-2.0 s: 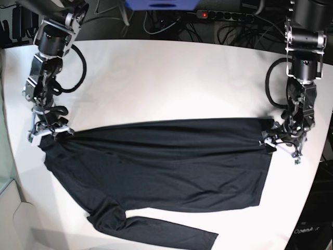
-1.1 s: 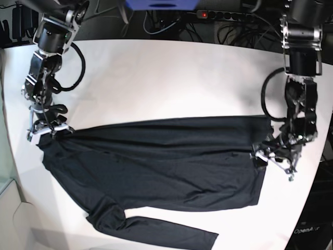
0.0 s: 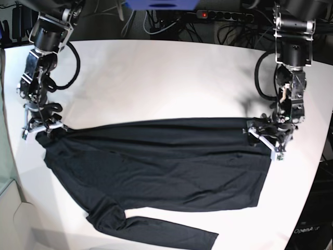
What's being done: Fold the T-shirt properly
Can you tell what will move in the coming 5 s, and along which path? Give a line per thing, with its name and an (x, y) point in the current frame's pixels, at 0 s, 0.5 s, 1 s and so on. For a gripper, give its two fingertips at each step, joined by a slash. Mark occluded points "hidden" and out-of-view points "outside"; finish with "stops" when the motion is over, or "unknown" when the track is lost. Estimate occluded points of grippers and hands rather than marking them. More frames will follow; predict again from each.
black long-sleeved T-shirt: (158, 170) (158, 168) (163, 166) stops
robot's left gripper: (269, 139)/(251, 140) (278, 138)/(260, 139) (285, 137)/(267, 138) stops
robot's right gripper: (56, 140)/(52, 137) (46, 137)/(42, 135) (40, 137)/(36, 135) (68, 136)/(62, 134) (81, 136)/(71, 134) (83, 137)/(74, 135) (86, 139)/(77, 136) (87, 140)/(84, 140) (87, 142)/(85, 141) (94, 167)/(92, 166) (98, 171)/(88, 172)

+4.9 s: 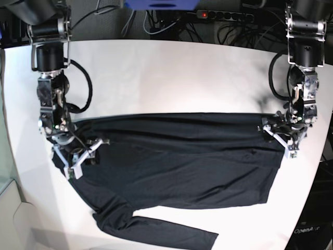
black long-sleeved T-shirt: (163, 166) (163, 166) (163, 162) (163, 159) (163, 150) (162, 137) (162, 128) (162, 119) stops
robot's left gripper: (284, 137)/(266, 138) (283, 137)/(265, 138) (283, 137)/(265, 138) (284, 128)/(266, 126) (287, 115)/(270, 113) (288, 105)/(270, 103) (284, 93)/(265, 89) (296, 86)/(278, 83) (292, 92)/(274, 90) (290, 89)/(271, 86) (307, 84)/(288, 83)
robot's right gripper: (101, 162)/(94, 163) (93, 178)/(81, 177) (89, 149)/(86, 149) (82, 140)/(80, 140) (77, 128)/(75, 128) (79, 107)/(76, 107) (77, 95)/(74, 95) (74, 83)/(72, 83) (74, 85)/(72, 86) (69, 94)/(67, 95) (66, 127)/(64, 127)

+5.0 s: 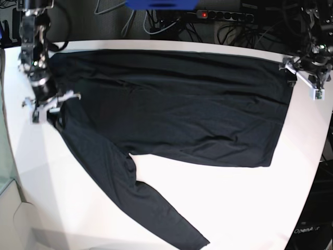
black long-sleeved T-shirt: (161, 119) (161, 119) (161, 119) (161, 119) (161, 119) (161, 119) (161, 119) (161, 119) (162, 117) (161, 114) (160, 107)
robot's left gripper: (307, 84)/(288, 83) (305, 93)/(285, 92) (305, 95)/(285, 94) (307, 105)/(287, 105) (302, 135)/(285, 141) (275, 159)/(258, 162) (275, 159)/(258, 163) (266, 160)/(258, 160) (266, 158)/(265, 158) (281, 158)/(280, 158) (286, 139)/(285, 139)
robot's right gripper: (66, 127)/(64, 127) (72, 156)/(66, 157) (75, 153)/(69, 152) (79, 149)/(76, 149) (77, 146)/(76, 146) (78, 146)/(77, 146) (78, 146)/(77, 146) (77, 146)/(76, 146) (80, 144)/(79, 144) (69, 145)/(68, 145) (55, 127)/(54, 128)

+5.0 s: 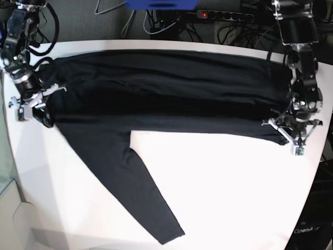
black long-sleeved T-shirt: (160, 107) (159, 104) (159, 104) (159, 104) (159, 104) (159, 104) (159, 104) (157, 104) (155, 102) (151, 99) (150, 97)
robot's left gripper: (286, 139)/(285, 139) (280, 113)/(279, 113) (278, 111)/(277, 111) (278, 112)/(277, 112) (278, 112)/(277, 112) (278, 112)/(277, 111) (278, 112)/(277, 112) (279, 112)/(278, 112) (286, 113)/(285, 112) (284, 112)/(283, 112) (281, 110)/(280, 110)
robot's right gripper: (55, 127)/(54, 128) (50, 109)/(49, 109) (75, 90)/(73, 91) (64, 99)/(61, 100) (73, 115)/(68, 116) (85, 112)/(72, 115) (91, 105)/(80, 107) (75, 106)/(74, 106) (59, 100)/(58, 100) (49, 96)/(48, 96) (51, 81)/(50, 81)

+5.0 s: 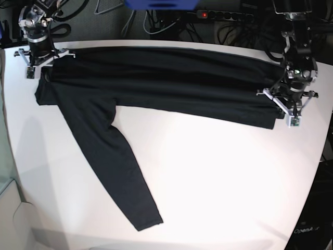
robot's left gripper: (281, 110)/(280, 110) (281, 110)/(280, 110) (279, 109)/(278, 109) (281, 110)/(275, 109) (289, 108)/(267, 107) (288, 110)/(266, 110) (285, 95)/(264, 95) (296, 88)/(275, 90) (294, 90)/(274, 92) stops
robot's right gripper: (51, 81)/(50, 81) (54, 77)/(53, 77) (53, 77)/(52, 77) (53, 77)/(47, 76) (43, 86)/(34, 84) (49, 102)/(40, 101) (65, 133)/(55, 133) (81, 131)/(72, 131) (87, 136)/(78, 136) (77, 152)/(68, 152) (103, 171)/(94, 172)

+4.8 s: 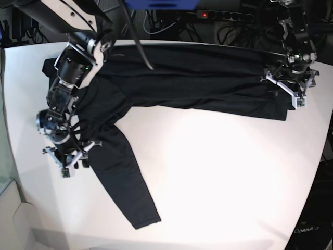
black long-sleeved T-shirt: (155, 94) (155, 94) (155, 94) (155, 94) (155, 93) (156, 93) (156, 92) (160, 86) (165, 83) stops
robot's left gripper: (294, 91)/(274, 92) (295, 91)/(274, 93) (294, 91)/(273, 93) (294, 92)/(273, 94) (295, 96)/(274, 98) (296, 103)/(275, 105) (298, 121)/(275, 124) (304, 123)/(282, 126) stops
robot's right gripper: (87, 167)/(78, 168) (106, 178)/(97, 180) (105, 169)/(97, 170) (95, 172)/(87, 173) (99, 163)/(91, 164) (103, 161)/(102, 161) (103, 165)/(102, 165) (151, 124)/(150, 125) (210, 78)/(209, 79) (217, 68)/(217, 69) (218, 58)/(218, 59)

